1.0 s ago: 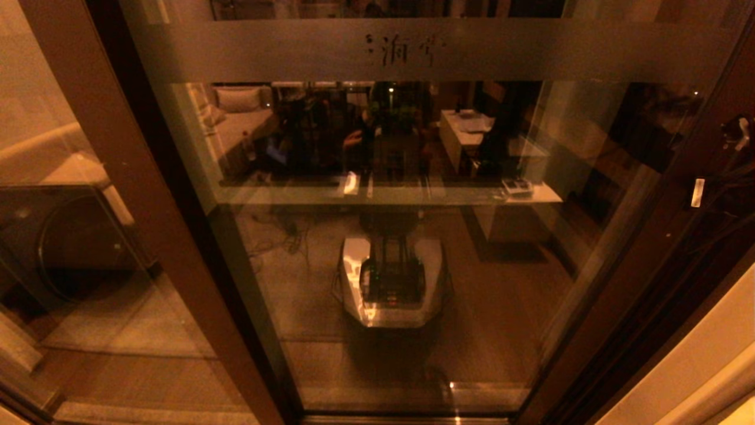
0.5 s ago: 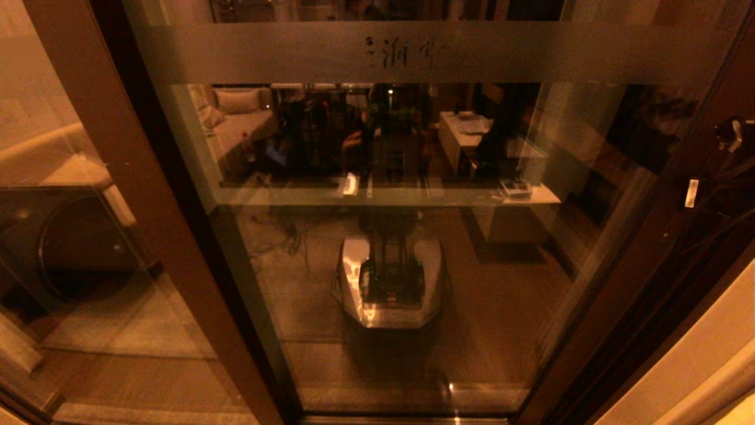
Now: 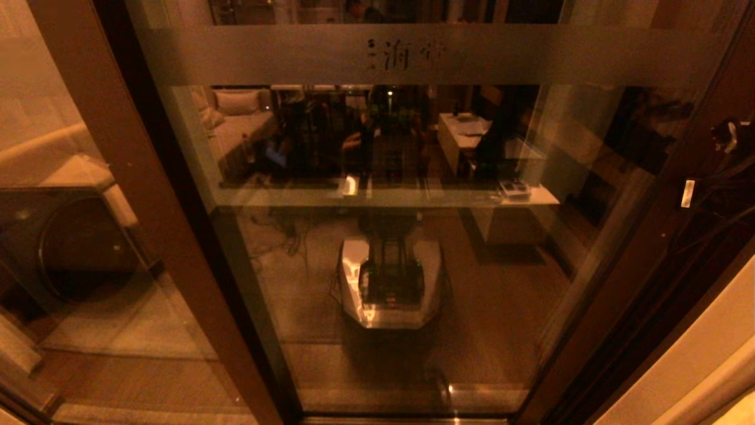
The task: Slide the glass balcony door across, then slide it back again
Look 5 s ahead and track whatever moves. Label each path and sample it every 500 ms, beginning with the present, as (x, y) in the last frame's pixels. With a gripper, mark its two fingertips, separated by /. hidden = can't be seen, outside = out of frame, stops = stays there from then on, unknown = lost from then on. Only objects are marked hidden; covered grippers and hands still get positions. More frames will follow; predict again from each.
framed glass sliding door: (409, 196) (422, 196) (434, 197) (444, 197) stops
robot's right gripper: (683, 181)/(686, 181) (689, 179)/(691, 179) (710, 176)/(712, 176) (704, 179)/(706, 179) (730, 153)/(732, 153) outside outside outside outside outside outside

